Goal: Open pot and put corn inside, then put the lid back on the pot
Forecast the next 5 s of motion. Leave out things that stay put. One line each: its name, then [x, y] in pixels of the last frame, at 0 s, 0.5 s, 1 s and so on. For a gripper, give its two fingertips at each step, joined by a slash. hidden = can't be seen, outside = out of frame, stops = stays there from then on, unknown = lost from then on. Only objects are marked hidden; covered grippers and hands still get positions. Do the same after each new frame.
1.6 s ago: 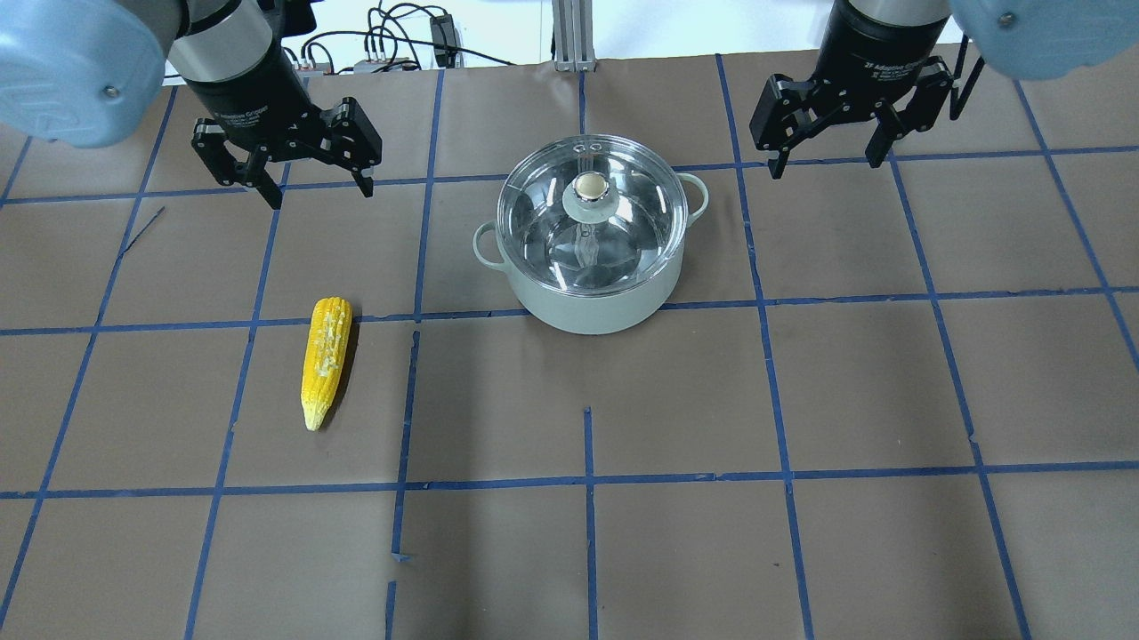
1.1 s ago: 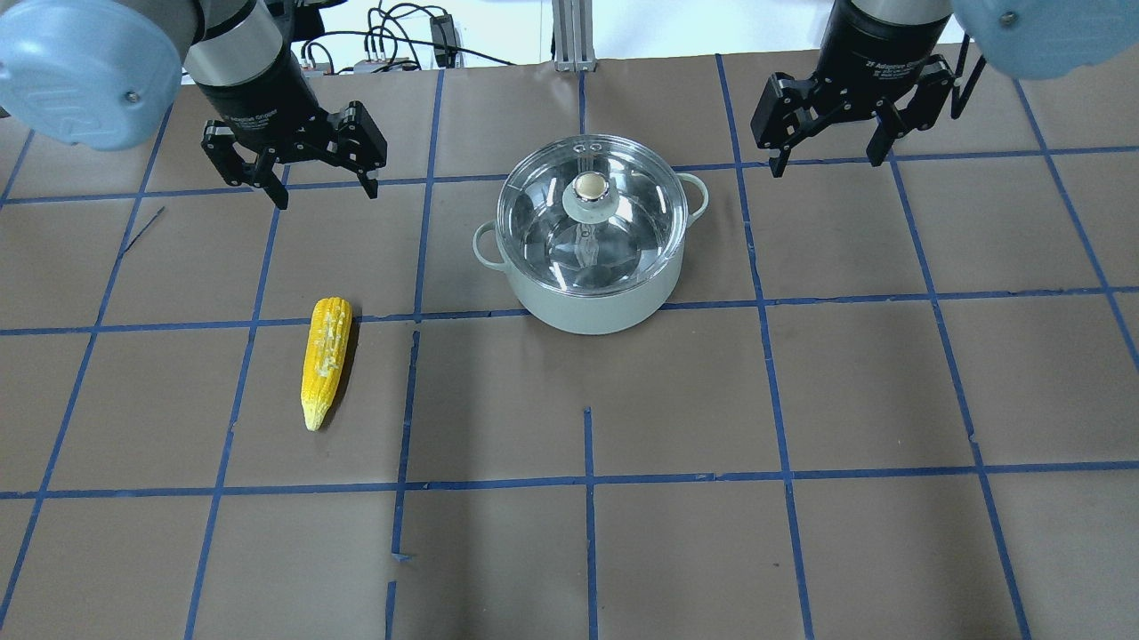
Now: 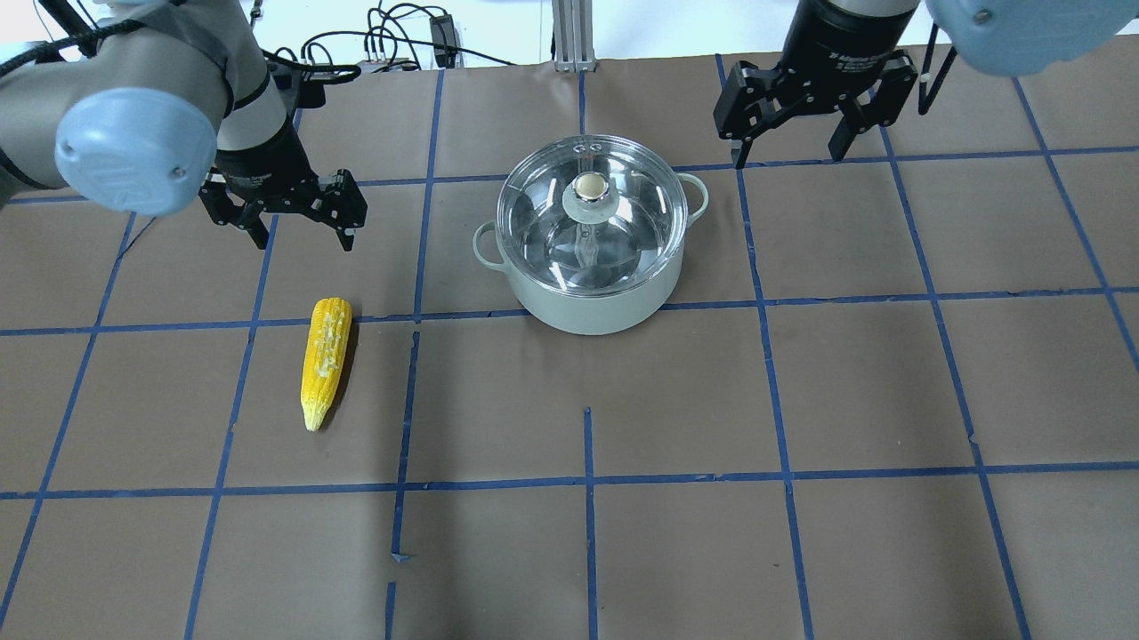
yellow corn cob: [326, 361] [326, 361] [326, 361] [326, 361] [323, 359] [302, 347] [282, 335] [245, 290] [229, 257] [271, 256] [388, 251]
glass pot lid with knob: [591, 213] [591, 213] [591, 213] [591, 213] [591, 213] [591, 213] [591, 213] [591, 213] [604, 198] [685, 160] [785, 142]
robot's left gripper: [271, 248]/[347, 249] [283, 285]/[351, 291] [286, 319]/[350, 324] [296, 320]/[358, 325] [306, 326]/[363, 331] [322, 327]/[344, 328] [292, 306]/[301, 307] [236, 244]/[246, 243] [226, 216]/[237, 215] [249, 224]/[258, 223] [397, 211]/[405, 209]
robot's right gripper: [718, 168]/[807, 163] [626, 189]/[710, 188] [579, 166]/[657, 165] [562, 164]/[632, 162] [555, 183]/[623, 180] [560, 194]/[626, 191] [566, 198]/[624, 195] [573, 199]/[612, 198] [576, 184]/[616, 184] [674, 135]/[717, 133] [788, 118]/[829, 116]

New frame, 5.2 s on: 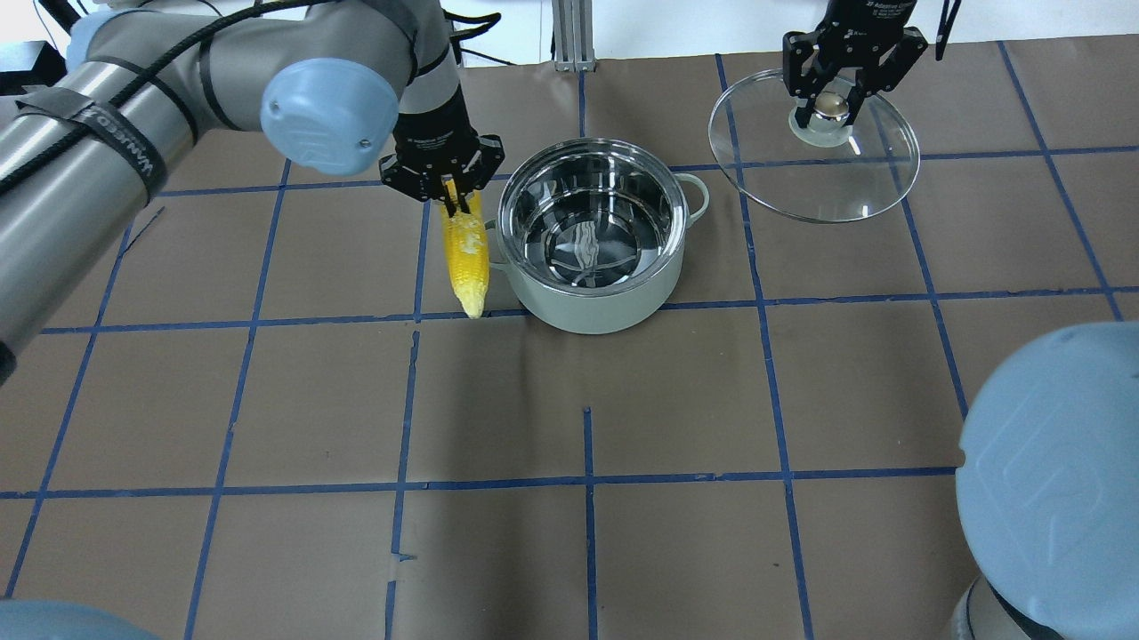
yellow corn cob: [466, 249] [521, 239] [553, 228] [581, 217] [579, 209] [578, 228] stops
glass pot lid with knob: [813, 144] [817, 147] [818, 146] [819, 144] [819, 144] [819, 144] [812, 138] [746, 146] [652, 173] [605, 198] [594, 210]
robot's left gripper: [453, 212]/[462, 210] [511, 203]/[519, 201] [556, 183]/[564, 181] [570, 182]/[578, 179] [566, 172]/[575, 170] [543, 180]/[597, 164] [479, 155]/[548, 143] [354, 161]/[427, 157] [268, 197]/[348, 191] [237, 185]/[322, 179] [239, 187]/[324, 181]
robot's right gripper: [801, 123]/[842, 121] [805, 126]/[845, 124] [805, 125]/[846, 123] [806, 124]/[846, 122] [806, 122]/[847, 121] [805, 122]/[846, 120] [802, 116]/[843, 114] [720, 122]/[763, 120] [610, 158]/[652, 157] [585, 181]/[623, 180] [572, 192]/[611, 192]

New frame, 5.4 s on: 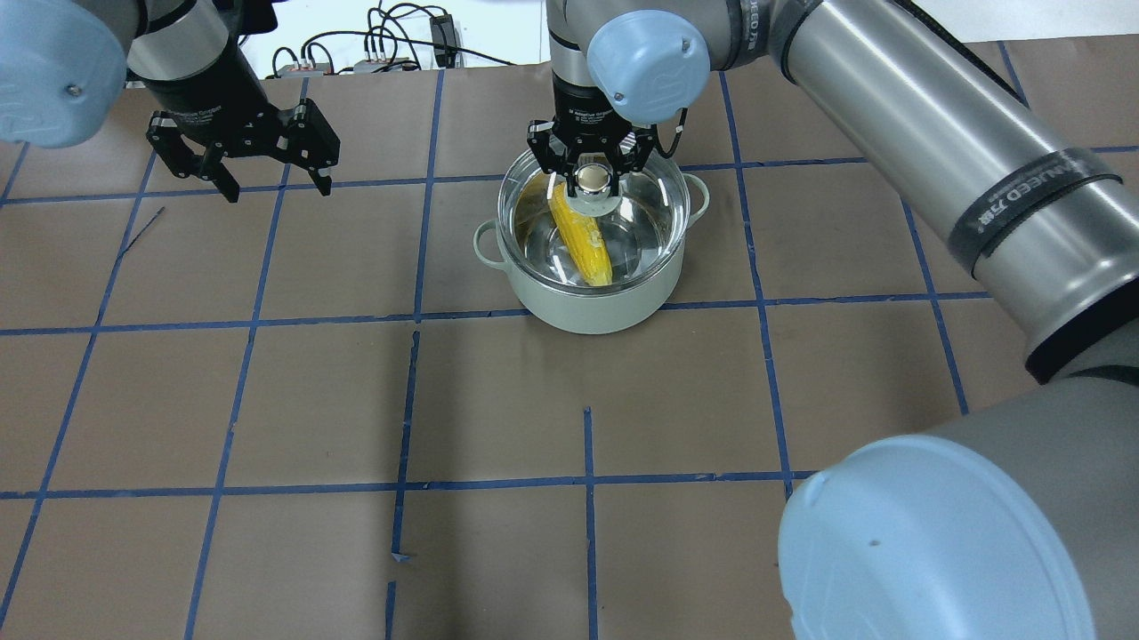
robot's right gripper: [574, 193]/[613, 192] [574, 194]/[612, 194] [573, 196]/[611, 196] [571, 197]/[610, 196] [572, 198]/[610, 198] [572, 198]/[611, 198] [572, 194]/[611, 194] [572, 196]/[614, 196] [558, 184]/[628, 184] [581, 142]/[653, 142] [714, 124]/[797, 112]

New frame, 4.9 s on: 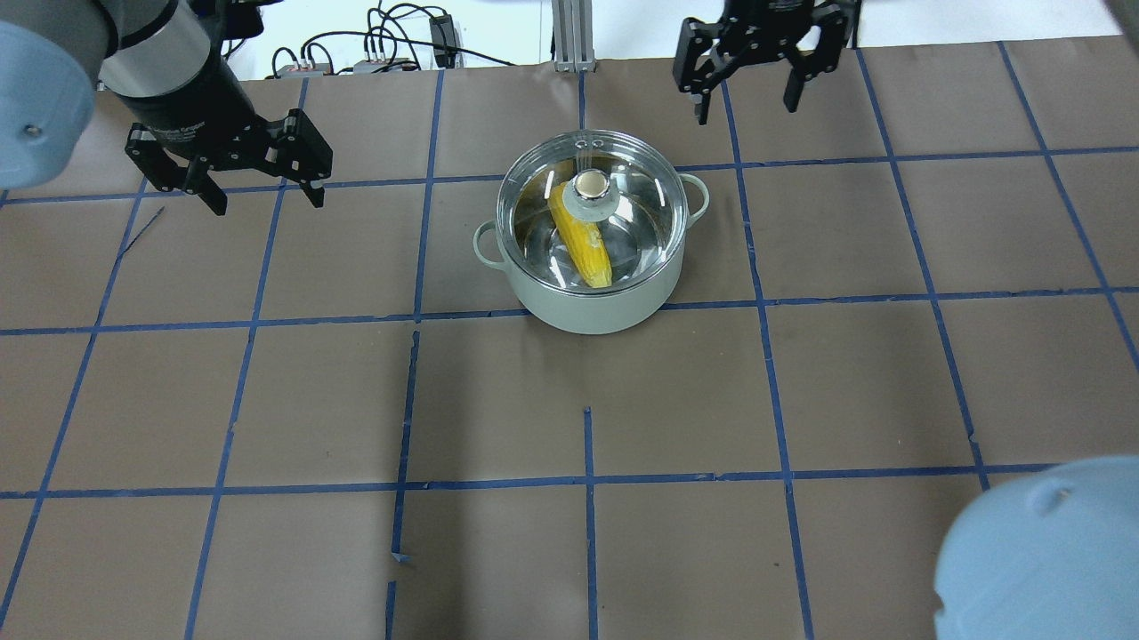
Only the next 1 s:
robot's left gripper: [230, 207]/[319, 200] [226, 234]/[317, 225] [256, 210]/[347, 205]
robot's right gripper: [700, 121]/[782, 110] [762, 179]/[850, 164] [768, 203]/[855, 185]

